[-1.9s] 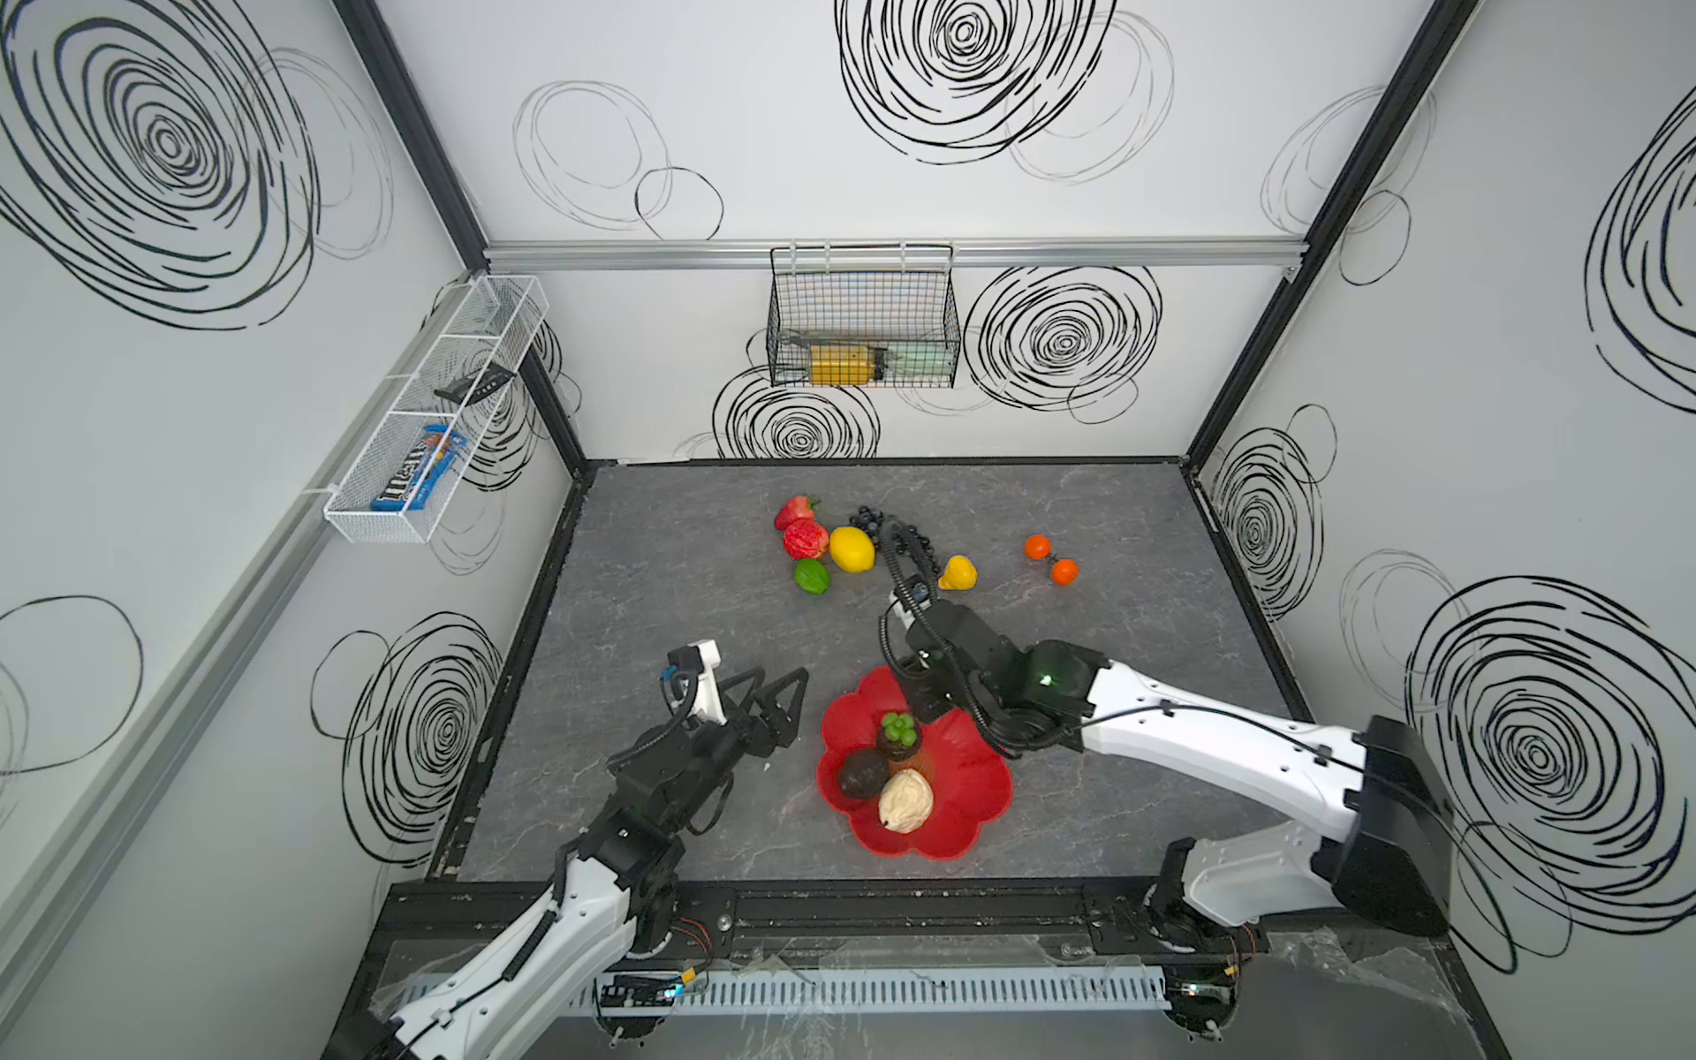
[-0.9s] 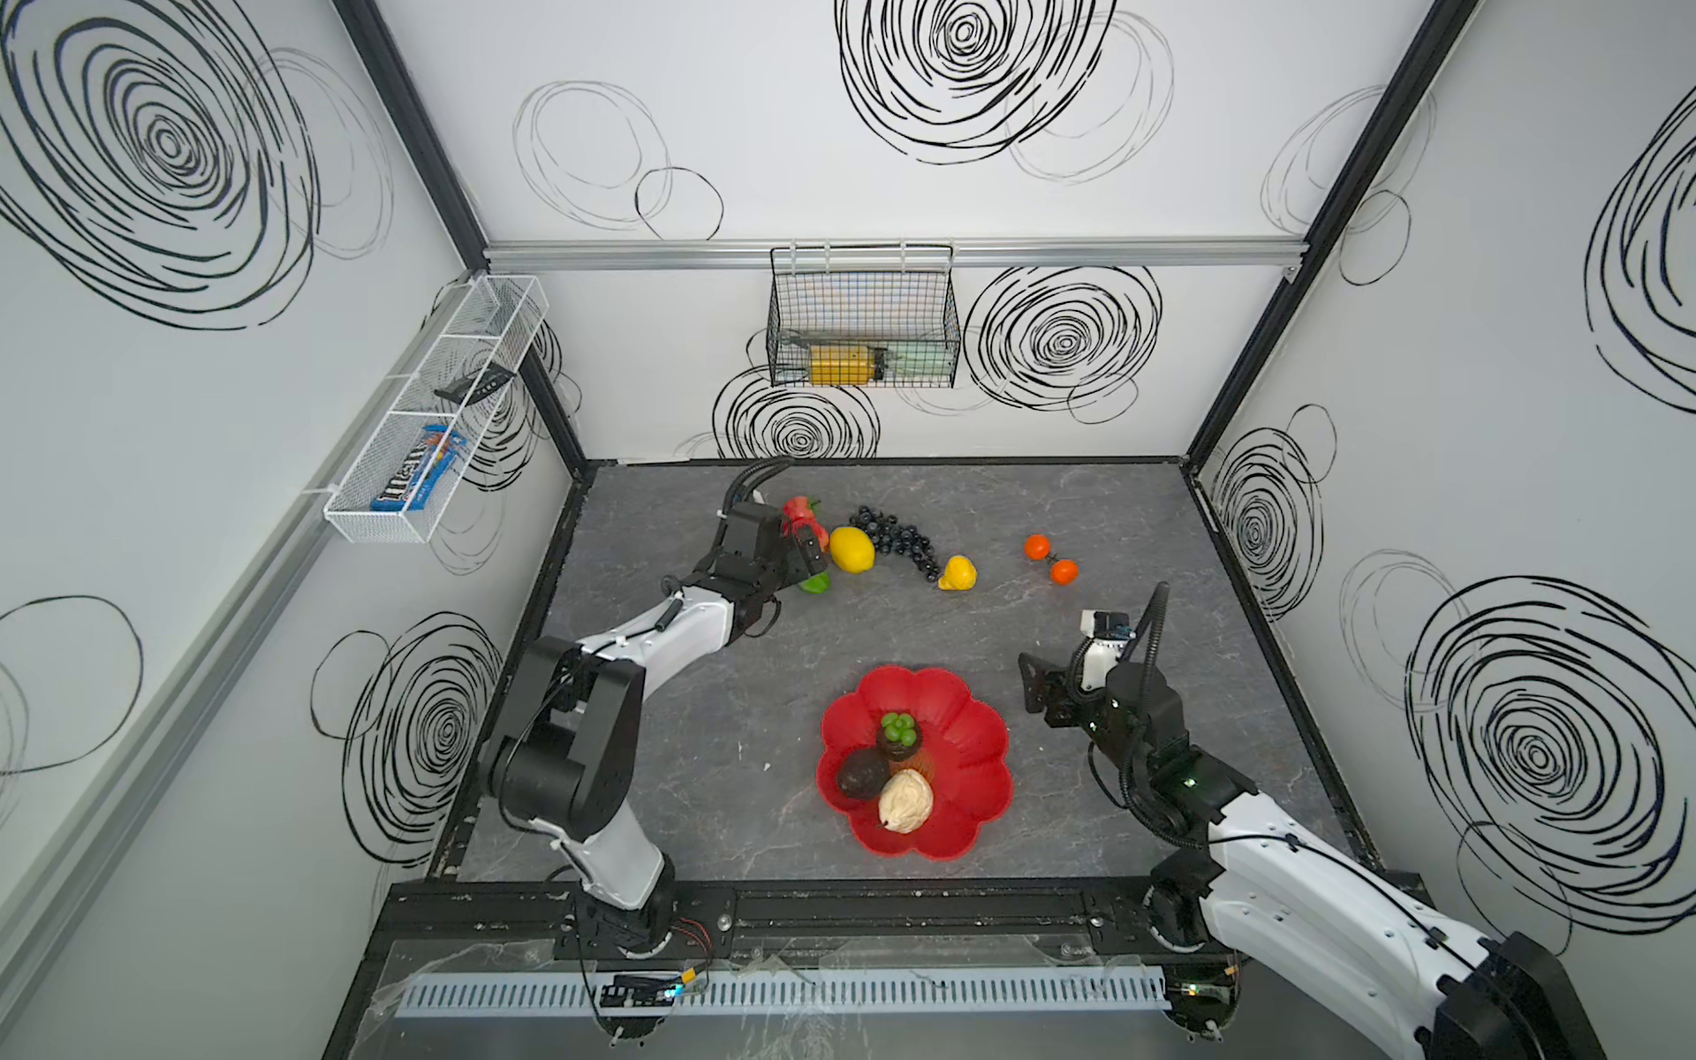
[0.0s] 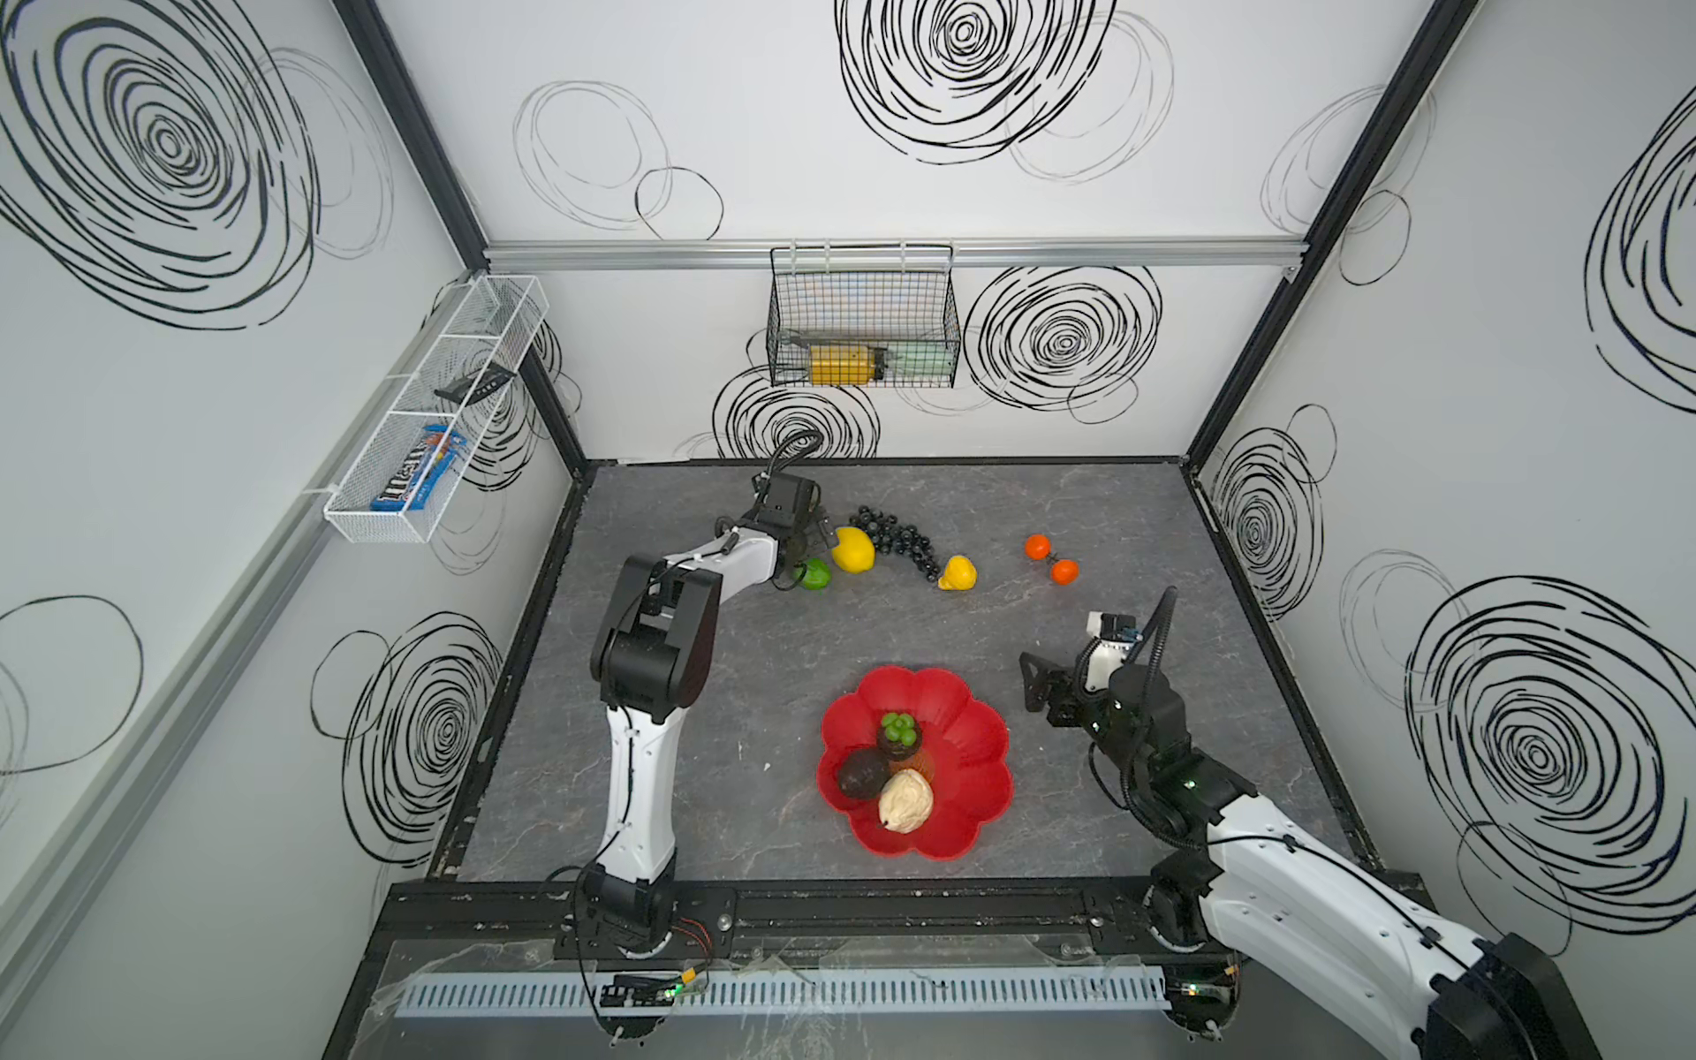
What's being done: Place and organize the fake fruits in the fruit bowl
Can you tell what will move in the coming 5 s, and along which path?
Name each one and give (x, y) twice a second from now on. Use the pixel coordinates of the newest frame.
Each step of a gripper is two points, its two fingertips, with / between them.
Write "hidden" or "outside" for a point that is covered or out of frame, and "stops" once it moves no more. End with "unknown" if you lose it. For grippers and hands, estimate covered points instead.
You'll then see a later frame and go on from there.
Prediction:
red apple: (806, 538) hidden hidden hidden (819, 596) (846, 658) (860, 687) (875, 697) (877, 699) (882, 697) (903, 690)
left gripper: (787, 533)/(827, 543) (787, 532)/(824, 543) (777, 530)/(814, 541) (750, 526)/(780, 547) (793, 567)/(816, 597) (833, 639)/(850, 671) (849, 666)/(859, 703) (867, 676)/(869, 713) (871, 678)/(872, 715) (874, 678)/(872, 720) (856, 665)/(854, 712)
right gripper: (1023, 657)/(1028, 708) (1018, 660)/(1025, 708) (1017, 660)/(1023, 710) (1013, 660)/(1023, 710) (974, 673)/(1000, 725) (929, 708)/(960, 761) (892, 716)/(923, 760) (882, 721)/(904, 757) (882, 718)/(904, 751) (885, 716)/(901, 736) (910, 706)/(926, 723)

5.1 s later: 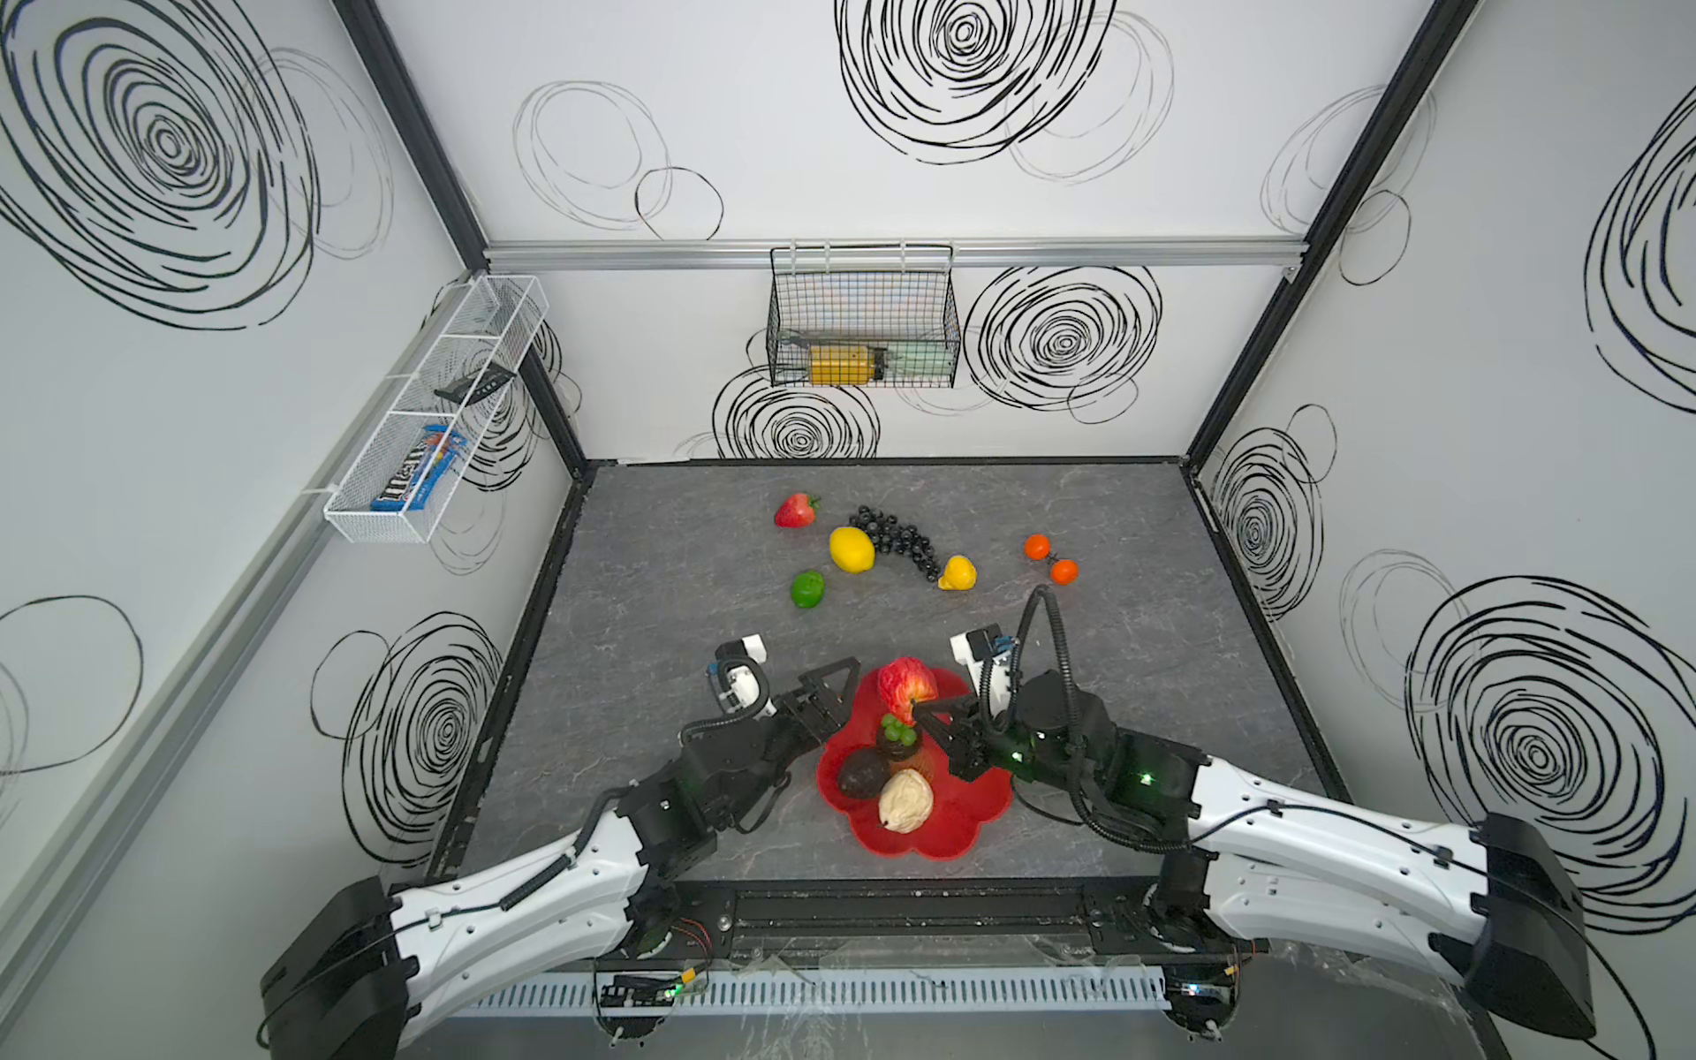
red apple: (906, 689) (948, 728) (965, 781) (955, 790) (944, 790) (939, 765) (942, 747) (945, 739) stops
left gripper: (853, 662)/(851, 710) (770, 635)/(775, 686) (762, 656)/(767, 705) stops
right gripper: (914, 705)/(930, 721) (956, 744)/(974, 744) (971, 795)/(989, 773) (960, 809)/(976, 779) (950, 815)/(965, 778) (947, 801)/(958, 756) (954, 767)/(965, 733) (951, 753)/(959, 719) (940, 755)/(944, 717) stops

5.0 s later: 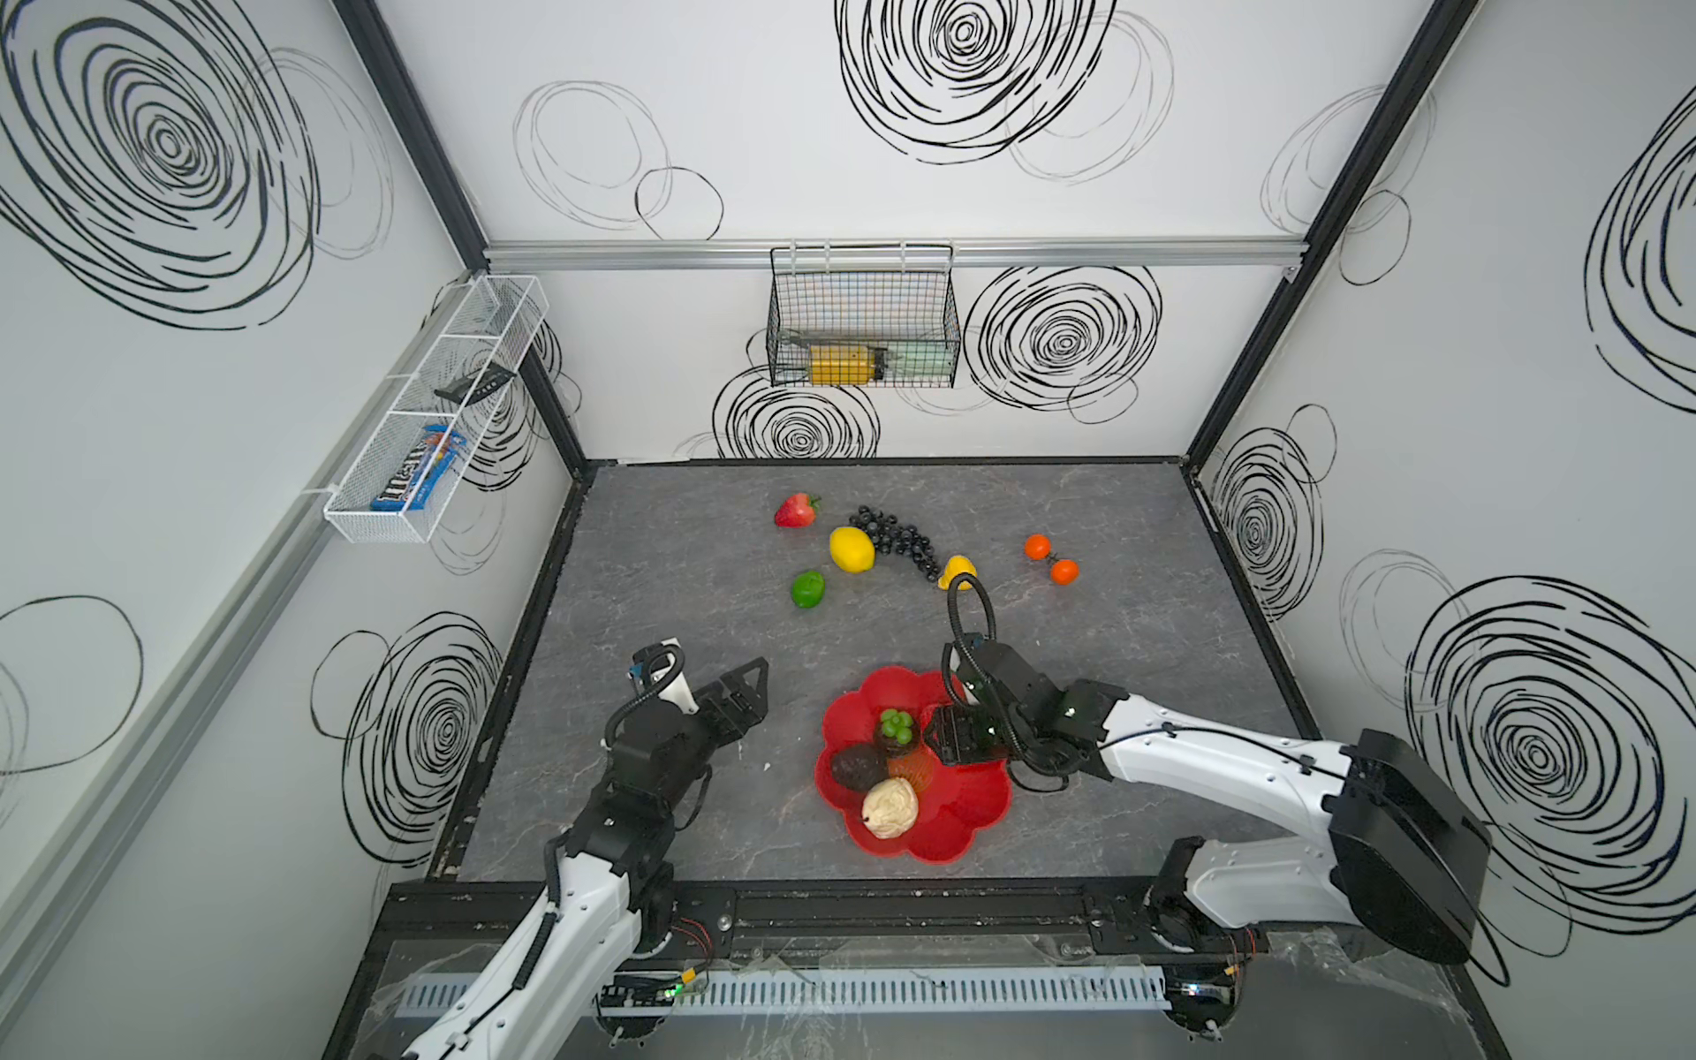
red apple: (951, 731) (925, 710) (919, 727) (914, 731) (914, 731) (914, 731) (932, 742) (950, 764) stops
left gripper: (766, 660)/(766, 708) (869, 649)/(853, 692) (908, 694)/(889, 734) (915, 703)/(896, 743) (917, 708)/(899, 745) (917, 708)/(901, 745) (938, 727)/(917, 762) (956, 745)/(935, 784) (953, 748)/(932, 785) stops
right gripper: (933, 750)/(938, 713) (917, 734)/(946, 715) (911, 758)/(940, 729) (909, 761)/(938, 731) (909, 761)/(939, 730) (909, 763)/(940, 727) (928, 758)/(976, 715) (971, 731)/(1027, 694) (988, 721)/(1041, 692) stops

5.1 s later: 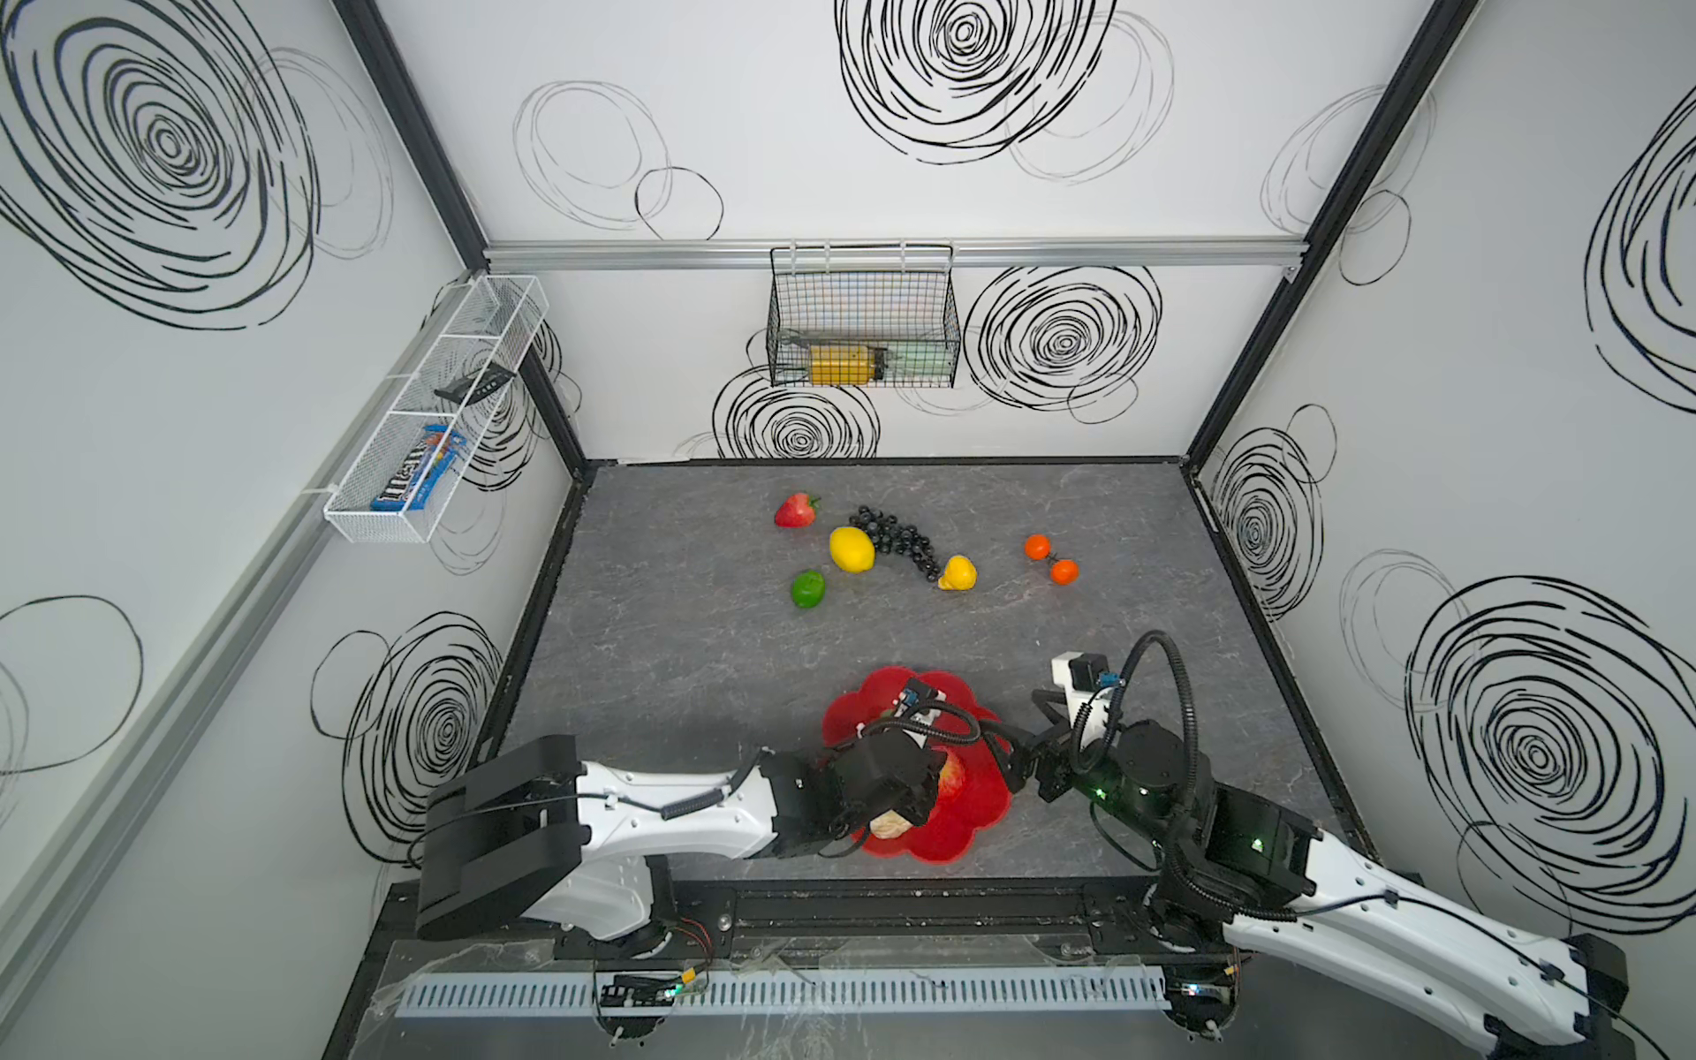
red strawberry: (795, 511) (795, 511) (795, 511) (795, 511) hidden hidden hidden hidden hidden (843, 593) (911, 662)
left gripper: (946, 753)/(925, 798) (943, 750)/(917, 798) (814, 599)/(856, 598) (780, 526)/(820, 532) (781, 507)/(823, 514) (782, 501)/(820, 504) (786, 497)/(817, 501) (782, 508)/(811, 512) (783, 529)/(813, 536) (833, 590)/(865, 599) (901, 661)/(934, 672)
right gripper: (983, 723)/(1034, 692) (980, 721)/(1034, 692) (987, 702)/(1045, 682) (992, 704)/(1047, 687) (994, 710)/(1047, 695) (994, 710)/(1046, 697) (994, 710)/(1044, 697) (994, 710)/(1044, 697) (991, 704)/(1042, 692) (986, 690)/(1031, 679) (975, 684)/(1009, 675)

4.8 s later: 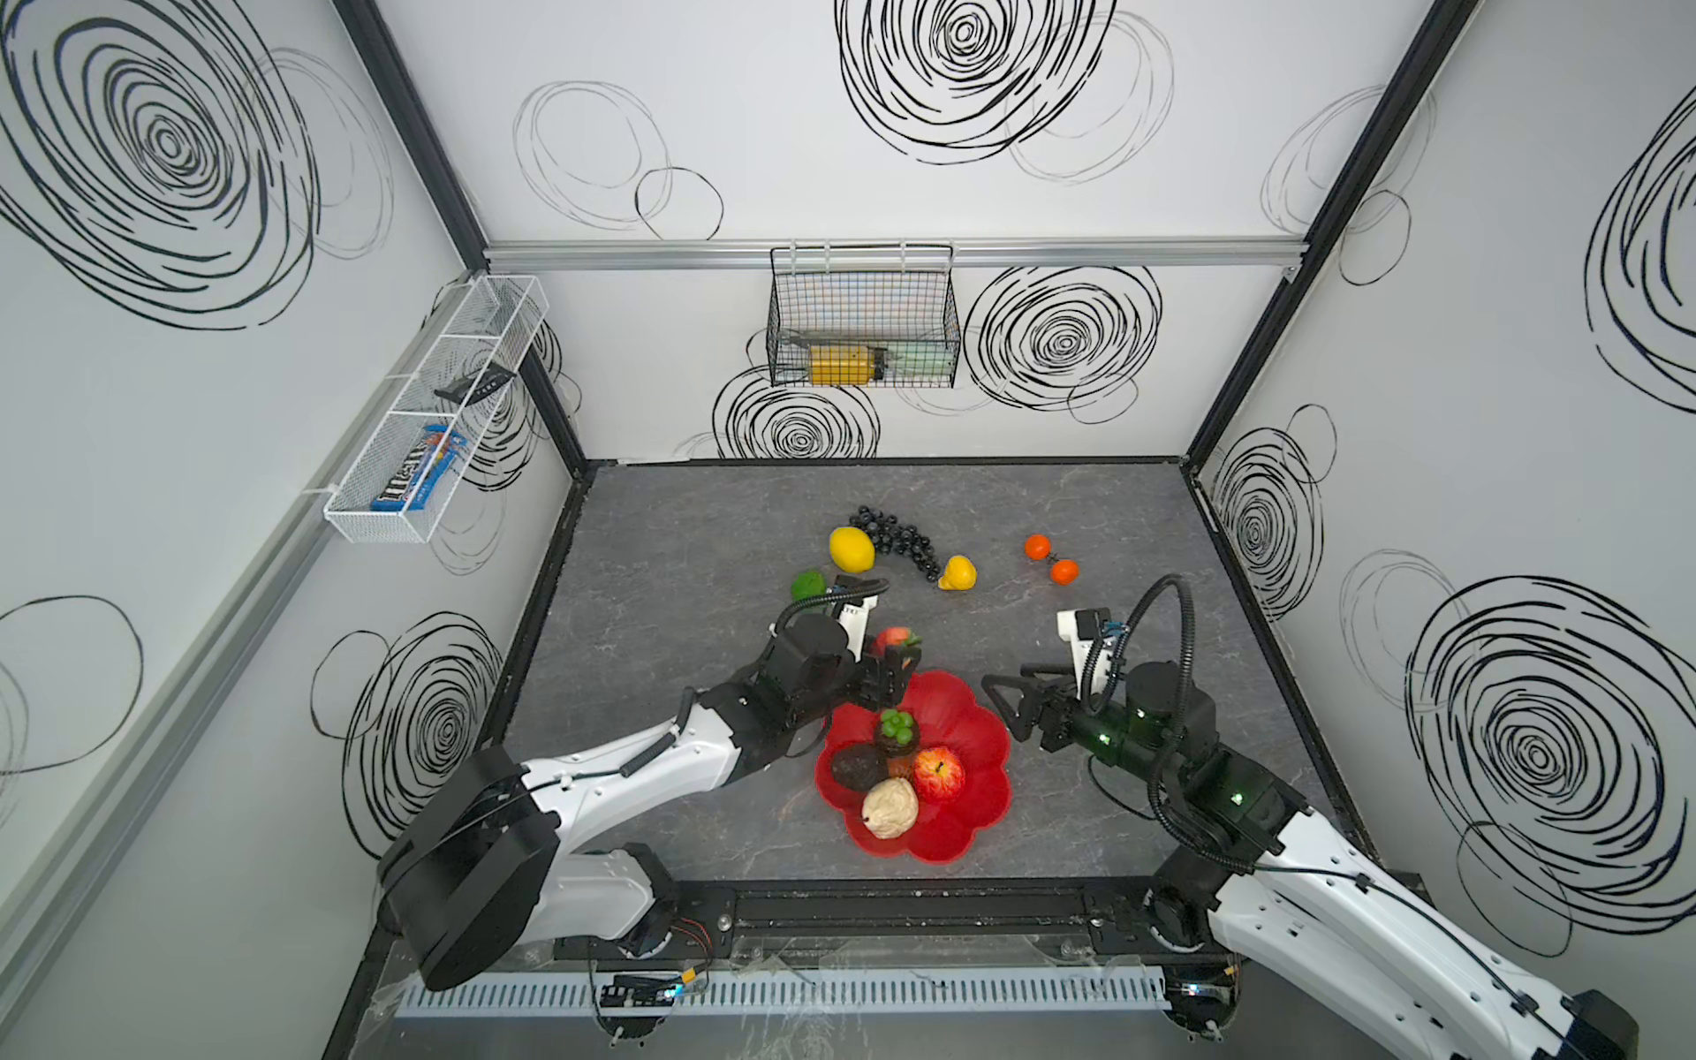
red strawberry: (896, 647) (925, 677) (936, 692) (936, 692) (936, 692) (951, 685) (959, 712) (946, 795) (946, 814) stops
left gripper: (885, 644)/(917, 655) (914, 677)/(948, 688) (925, 692)/(957, 705) (924, 691)/(957, 705) (923, 690)/(957, 707) (907, 697)/(941, 708) (867, 692)/(906, 698) (800, 660)/(853, 676) stops
right gripper: (983, 681)/(1023, 670) (967, 689)/(994, 679) (953, 700)/(971, 681) (948, 702)/(966, 682) (945, 702)/(961, 685) (956, 694)/(973, 678) (963, 718)/(983, 702) (954, 798)/(975, 782) (950, 817)/(971, 799) stops

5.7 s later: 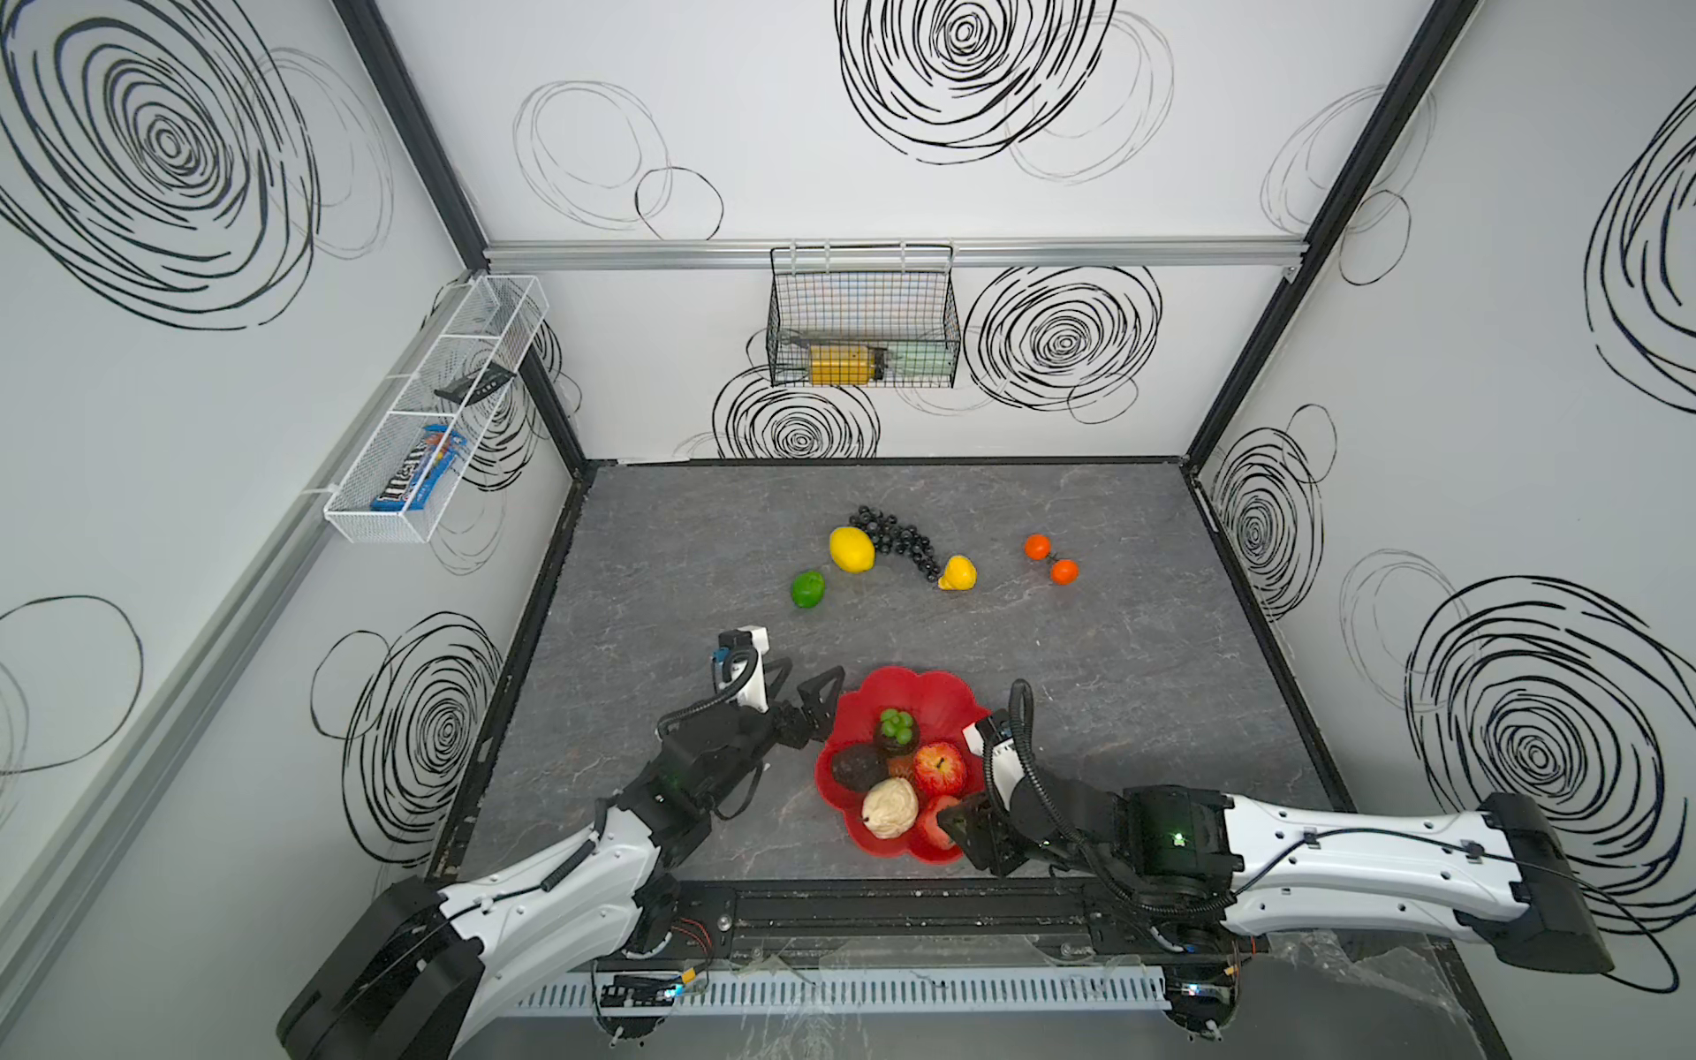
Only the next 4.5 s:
left gripper: (790, 660)/(843, 670) (819, 595)/(866, 607) (843, 542)/(886, 554) (845, 535)/(888, 543) (842, 537)/(884, 546) (833, 541)/(873, 551) (828, 537)/(866, 546) stops
right gripper: (938, 824)/(970, 798) (975, 752)/(1018, 734) (1004, 696)/(1056, 684) (1002, 702)/(1049, 686) stops

